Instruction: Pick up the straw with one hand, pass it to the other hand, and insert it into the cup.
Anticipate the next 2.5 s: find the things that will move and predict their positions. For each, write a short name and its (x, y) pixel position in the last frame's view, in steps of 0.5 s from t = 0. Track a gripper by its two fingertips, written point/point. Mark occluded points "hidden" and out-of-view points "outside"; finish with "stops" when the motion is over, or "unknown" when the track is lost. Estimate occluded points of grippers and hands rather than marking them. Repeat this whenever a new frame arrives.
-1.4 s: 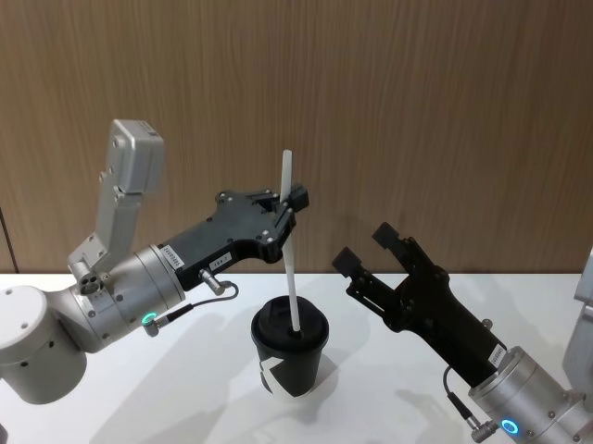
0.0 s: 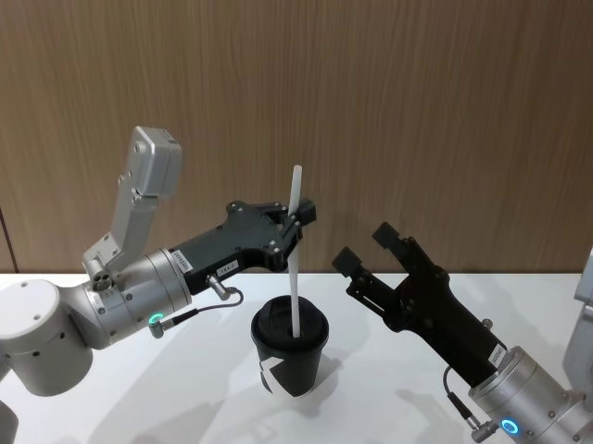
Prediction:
white straw: (294, 256) (291, 299) (290, 318) (290, 322) stops
robot's left gripper: (310, 204)/(312, 205) (305, 201)/(319, 214) (293, 188)/(326, 217) (269, 157)/(317, 195) (255, 145)/(305, 183) (251, 142)/(301, 179)

